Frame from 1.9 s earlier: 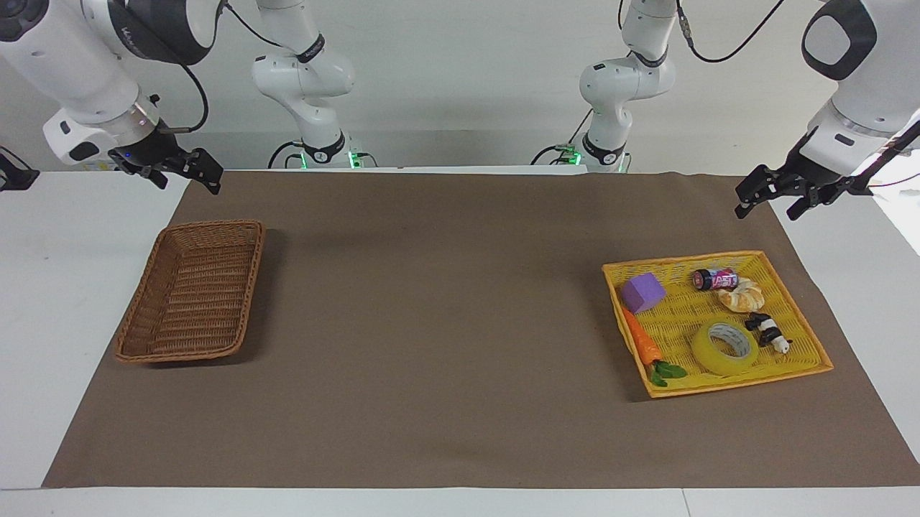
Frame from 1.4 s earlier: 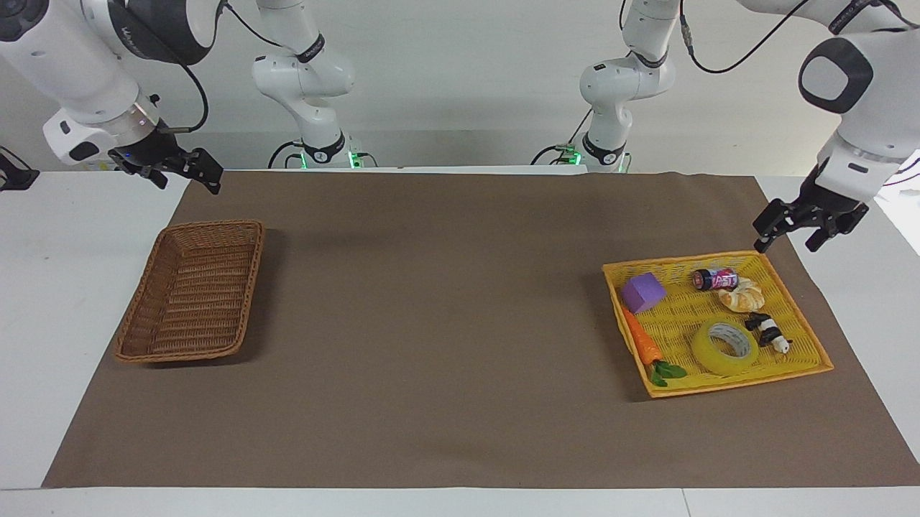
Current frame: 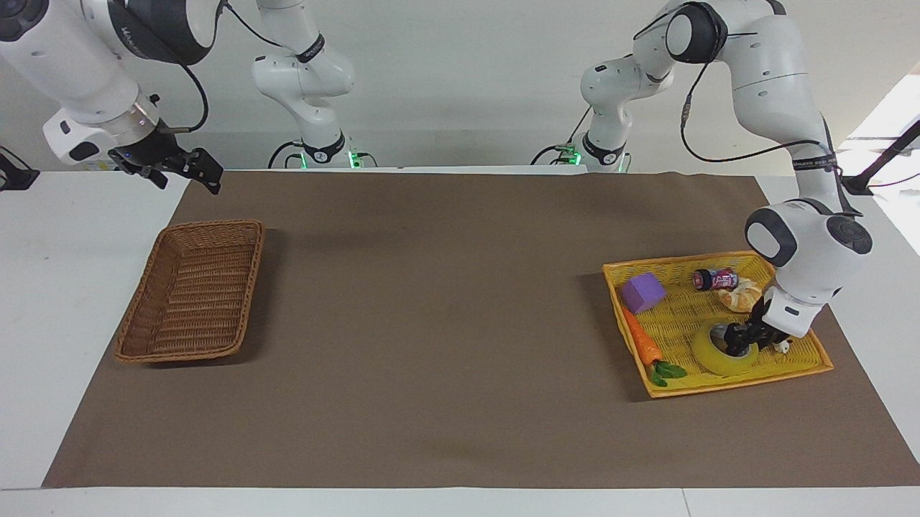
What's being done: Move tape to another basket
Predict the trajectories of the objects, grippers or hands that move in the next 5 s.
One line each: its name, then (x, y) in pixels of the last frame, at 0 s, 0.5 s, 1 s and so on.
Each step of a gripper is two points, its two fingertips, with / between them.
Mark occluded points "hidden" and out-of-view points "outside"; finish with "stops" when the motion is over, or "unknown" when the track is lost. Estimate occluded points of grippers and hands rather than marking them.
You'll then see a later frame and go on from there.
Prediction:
yellow tape roll: (724, 348) (727, 350) (706, 330) (663, 306) (513, 269) (494, 263) stops
robot's left gripper: (730, 356)/(753, 353) (737, 357)/(746, 356) (735, 353)/(744, 352) (670, 314)/(679, 313) (511, 276)/(521, 277) stops
robot's right gripper: (166, 185)/(215, 190) (166, 185)/(215, 190) (166, 185)/(215, 190) (166, 185)/(215, 190) (166, 185)/(215, 190) (166, 185)/(215, 190) (243, 204)/(286, 192) (380, 256)/(407, 236) (442, 261)/(463, 244) (460, 258)/(482, 240) (468, 257)/(482, 246)

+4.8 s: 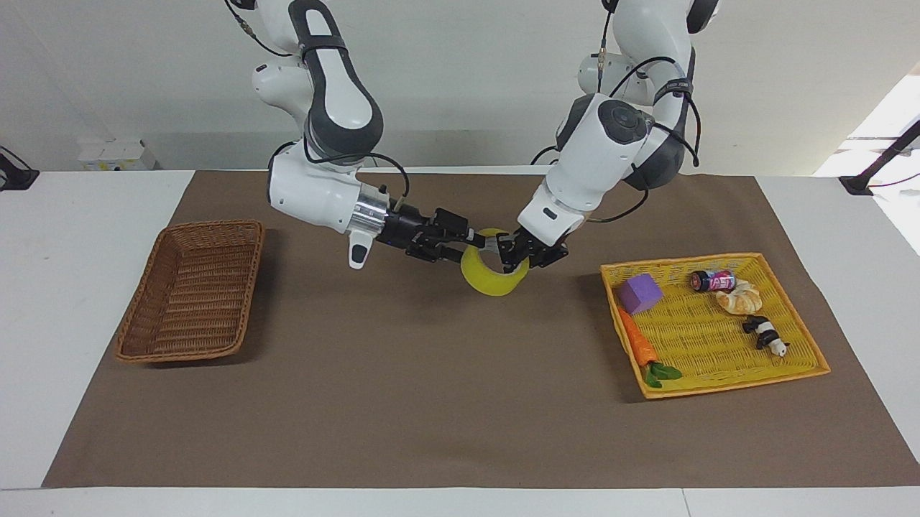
yellow tape roll: (494, 263) (494, 263) (493, 264) (424, 270) (298, 277) (219, 275) (217, 277) (213, 280) (207, 286) stops
robot's left gripper: (507, 274)/(517, 275) (508, 274)/(517, 275) (502, 269)/(528, 272) (640, 219)/(683, 220) (785, 227)/(823, 218) (810, 219)/(845, 207) (769, 199)/(815, 190) (760, 193)/(809, 185) (752, 195)/(800, 189) (743, 192)/(790, 188) (733, 186)/(780, 184)
robot's right gripper: (464, 258)/(483, 243) (469, 257)/(482, 247) (467, 258)/(480, 248) (452, 265)/(465, 255) (269, 268)/(277, 259) (198, 274)/(206, 263) (196, 276)/(203, 266) (189, 280)/(201, 266) (150, 277)/(188, 257) (148, 211)/(198, 206) (151, 177)/(205, 175)

